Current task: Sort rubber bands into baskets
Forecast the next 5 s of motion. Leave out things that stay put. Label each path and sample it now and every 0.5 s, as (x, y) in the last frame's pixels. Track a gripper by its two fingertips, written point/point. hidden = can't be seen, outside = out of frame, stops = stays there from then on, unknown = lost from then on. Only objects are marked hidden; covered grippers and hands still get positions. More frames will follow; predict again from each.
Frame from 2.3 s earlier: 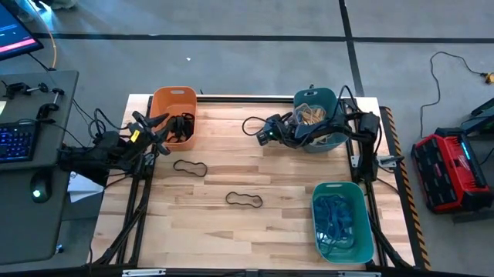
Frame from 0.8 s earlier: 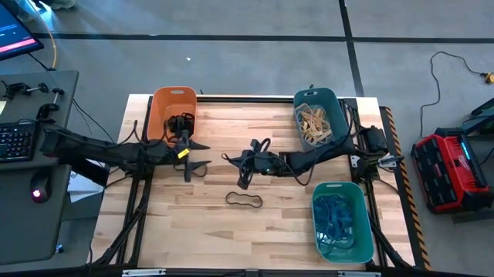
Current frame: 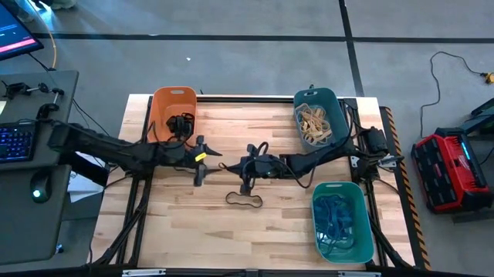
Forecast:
black rubber band: (223, 166) (222, 169) (222, 171) (215, 153) (189, 143) hidden hidden (186, 120) hidden (185, 119) (185, 119)
robot's left gripper: (222, 156)/(222, 169) (226, 169)/(224, 179) (226, 171)/(225, 171) (214, 147)/(214, 148) (184, 126)/(185, 126) (178, 118)/(179, 118) (179, 118)/(180, 118) (178, 114)/(183, 118) (191, 122)/(195, 129) (198, 153)/(197, 161) (201, 168)/(200, 176)

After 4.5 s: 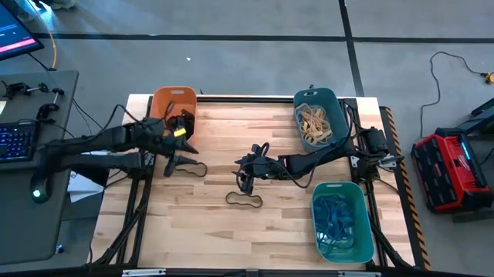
black rubber band: (190, 168) (190, 168) hidden hidden hidden hidden (193, 117) (186, 107) (187, 105) (184, 105) hidden
robot's left gripper: (198, 153)/(197, 161) (201, 168)/(200, 176) (201, 172)/(202, 180) (204, 171)/(205, 177) (208, 170)/(208, 171) (206, 142)/(207, 142) (186, 110)/(186, 110) (174, 112)/(174, 112) (175, 111)/(176, 112) (175, 104)/(180, 110) (193, 114)/(195, 117)
robot's right gripper: (233, 172)/(235, 164) (234, 173)/(237, 164) (235, 175)/(237, 167) (235, 175)/(237, 167) (235, 175)/(237, 167) (235, 176)/(238, 167) (236, 176)/(238, 167) (236, 176)/(238, 167) (236, 176)/(238, 167) (236, 176)/(238, 167) (245, 188)/(247, 179)

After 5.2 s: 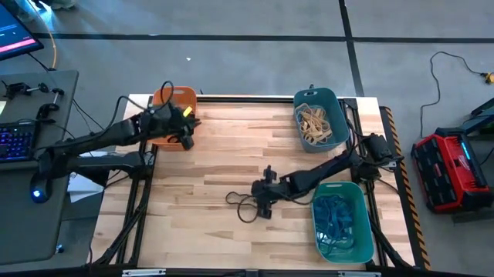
black rubber band: (244, 200) (244, 200) (243, 199) (237, 196) (230, 194) (227, 191) (227, 183) (228, 173) (213, 147) hidden (177, 125)
robot's left gripper: (199, 120)/(200, 122) (209, 141)/(209, 142) (210, 150)/(210, 151) (218, 171)/(218, 172) (229, 175)/(228, 182) (236, 177)/(236, 186) (233, 181)/(233, 186) (231, 178)/(231, 178) (214, 150)/(214, 150) (190, 122)/(190, 122) (175, 115)/(175, 115)
robot's right gripper: (253, 199)/(254, 191) (258, 207)/(260, 197) (258, 206)/(260, 198) (254, 193)/(254, 193) (244, 186)/(244, 186) (237, 183)/(237, 183) (236, 178)/(236, 178) (236, 178)/(237, 175) (243, 171)/(246, 165) (245, 168)/(245, 168) (246, 170)/(246, 170)

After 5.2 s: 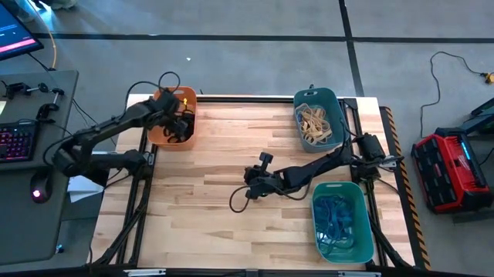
robot's left gripper: (172, 117)/(172, 117) (177, 116)/(177, 116) (181, 114)/(184, 117) (191, 106)/(196, 110) (204, 109)/(207, 115) (209, 120)/(211, 127) (212, 134)/(213, 134) (205, 139)/(205, 139) (196, 142)/(196, 142) (190, 144)/(190, 144) (188, 145)/(188, 145)
robot's right gripper: (246, 169)/(246, 169) (246, 170)/(246, 170) (244, 174)/(244, 174) (236, 176)/(236, 176) (250, 164)/(250, 164) (275, 154)/(275, 154) (293, 151)/(293, 151) (295, 153)/(295, 153) (298, 153)/(298, 153) (298, 155)/(298, 155) (303, 151)/(303, 151)

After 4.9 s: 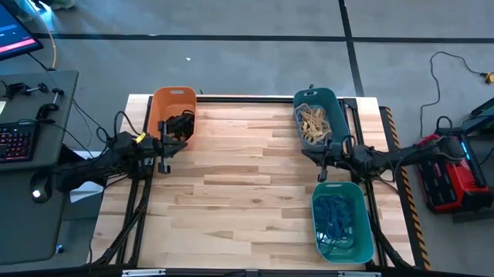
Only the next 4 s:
robot's left gripper: (188, 144)/(188, 144) (187, 142)/(187, 142) (189, 136)/(189, 136) (188, 131)/(188, 131) stops
robot's right gripper: (301, 152)/(301, 152) (312, 148)/(312, 148) (314, 141)/(314, 141) stops

